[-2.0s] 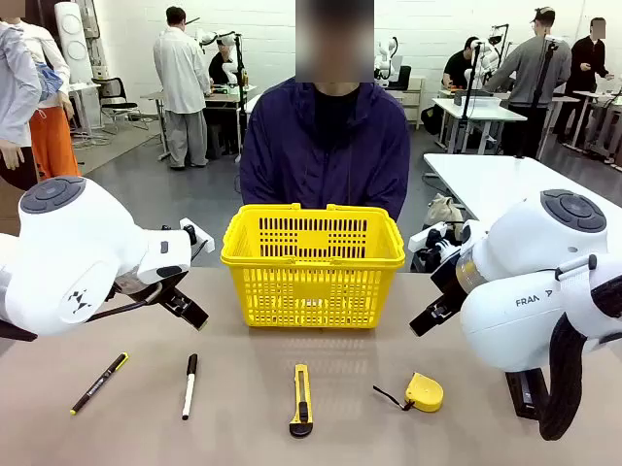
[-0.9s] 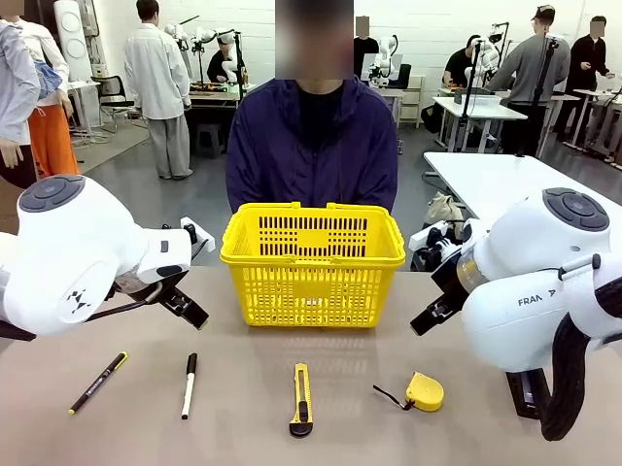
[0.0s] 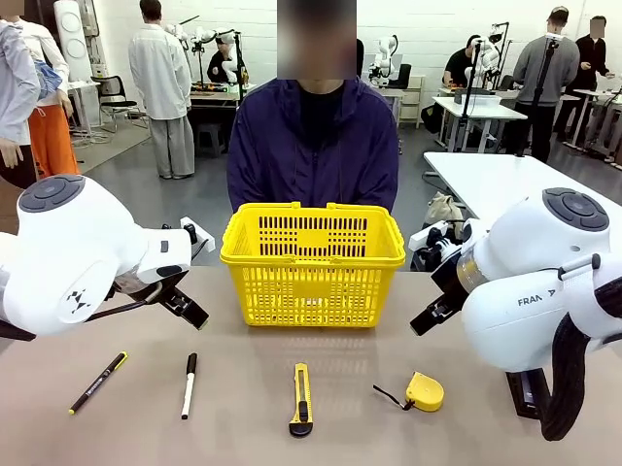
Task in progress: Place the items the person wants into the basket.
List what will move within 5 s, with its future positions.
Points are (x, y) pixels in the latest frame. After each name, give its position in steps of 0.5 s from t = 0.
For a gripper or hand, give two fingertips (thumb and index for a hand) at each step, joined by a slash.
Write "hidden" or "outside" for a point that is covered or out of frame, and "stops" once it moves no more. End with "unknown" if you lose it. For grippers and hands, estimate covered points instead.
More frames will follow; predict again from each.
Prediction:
hand on the right: outside outside outside outside outside outside outside outside (325, 190)/(331, 204) (313, 212)/(310, 237) (309, 239)/(307, 268)
robot's left gripper: (200, 324)/(170, 302) (201, 301)/(169, 277) (150, 208)/(109, 172) (149, 197)/(106, 161) (75, 166)/(60, 166) outside outside stops
robot's right gripper: (448, 307)/(415, 329) (453, 275)/(419, 300) (535, 187)/(487, 220) (543, 174)/(494, 208) (575, 196)/(559, 197) outside outside outside outside stops

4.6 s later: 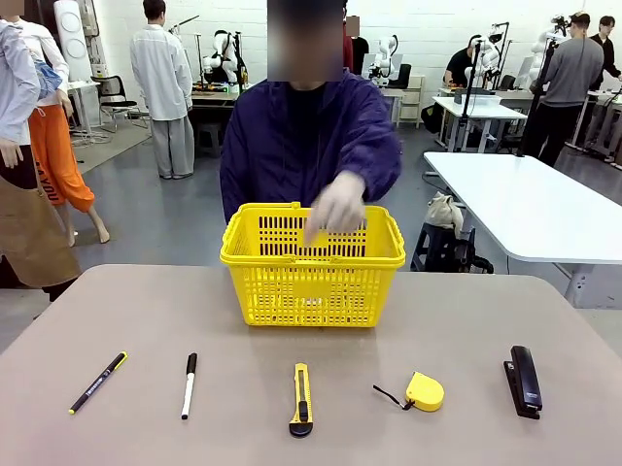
hand on the right: (311, 217)/(306, 244) (309, 244)/(307, 274) (307, 272)/(308, 304) (305, 279)/(308, 311) (307, 277)/(309, 309) (311, 273)/(310, 308) (315, 274)/(314, 308) (316, 274)/(317, 307) (333, 265)/(338, 288) (466, 204)/(464, 225) outside
robot's left gripper: outside outside outside (146, 182)/(92, 185) (187, 280)/(125, 278) (192, 285)/(131, 284) (194, 287)/(133, 285) (293, 339)/(236, 331) (318, 380)/(267, 372) (334, 388)/(285, 384) (333, 388)/(283, 386)

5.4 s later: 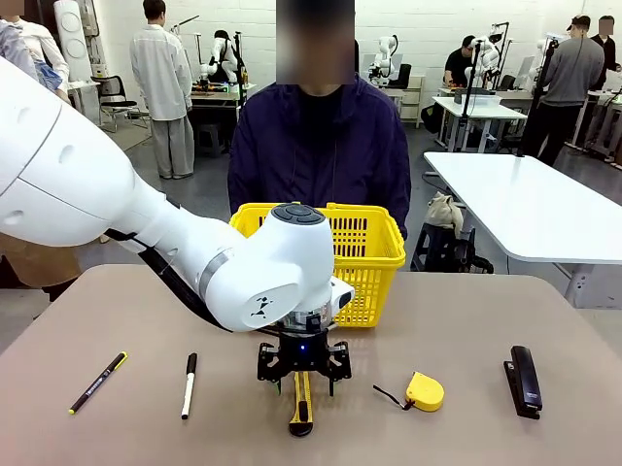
yellow utility knife: (301, 400) (301, 400) (301, 401) (303, 389) (303, 327) (285, 263) (285, 264) (278, 249) (266, 208) (270, 192) (271, 191)
robot's left gripper: (330, 391)/(280, 391) (307, 398)/(305, 398) (306, 399)/(301, 399) (312, 396)/(298, 395) (319, 323)/(303, 322) (299, 259)/(281, 258) (298, 261)/(281, 261) (296, 253)/(279, 251) (273, 203)/(263, 199) (277, 196)/(269, 191) (277, 197)/(269, 192)

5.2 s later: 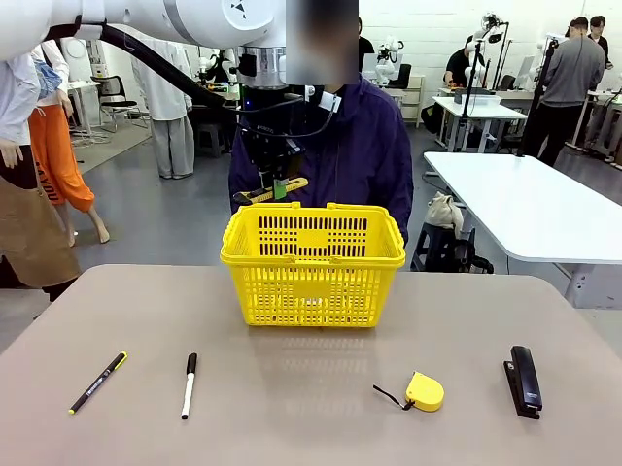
yellow utility knife: (271, 191) (277, 207) (282, 223) (288, 242) (290, 273) (290, 302) stops
robot's left gripper: (277, 197)/(269, 192) (279, 207)/(272, 202) (284, 225)/(280, 219) (293, 249)/(288, 244) (297, 262)/(283, 245) (296, 260)/(283, 246) (297, 257)/(281, 239) (278, 208)/(257, 190) (189, 212)/(168, 190) (174, 224)/(152, 201) (171, 226)/(150, 203)

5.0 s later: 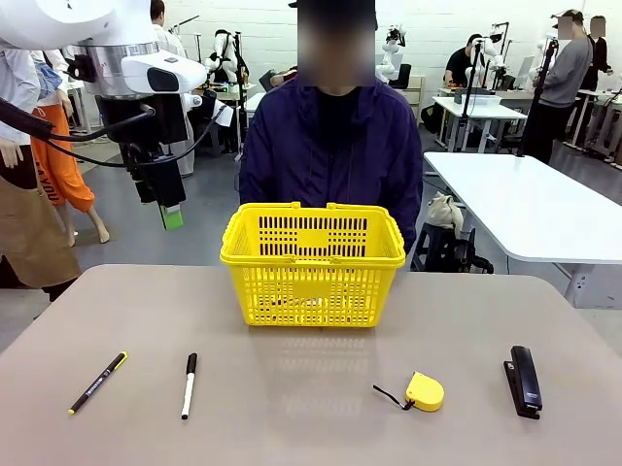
hand on the left: outside outside outside outside outside outside outside (135, 184)/(127, 197) (135, 237)/(120, 260) (130, 274)/(111, 303) (123, 276)/(105, 306)
robot's left gripper: (171, 226)/(150, 203) (171, 226)/(150, 203) (171, 227)/(150, 203) (102, 193)/(113, 164) outside outside outside outside outside outside outside

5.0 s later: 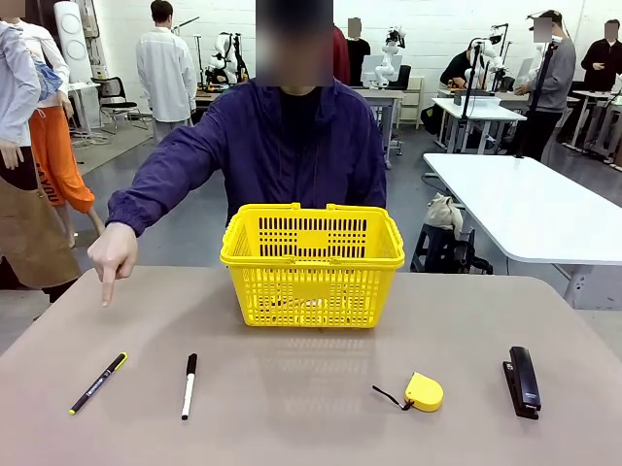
hand on the left: (123, 276)/(105, 306) (125, 278)/(108, 308) (134, 268)/(117, 298) (142, 259)/(125, 287) (145, 260)/(129, 287) (179, 250)/(170, 266) outside outside outside outside outside
robot's left gripper: outside (60, 258)/(42, 234) (106, 299)/(73, 284) (110, 306)/(77, 291) (111, 307)/(78, 292) (124, 328)/(88, 311) (123, 353)/(87, 335) (127, 364)/(92, 346) (128, 370)/(92, 354) (124, 369)/(87, 354) (122, 373)/(84, 358)

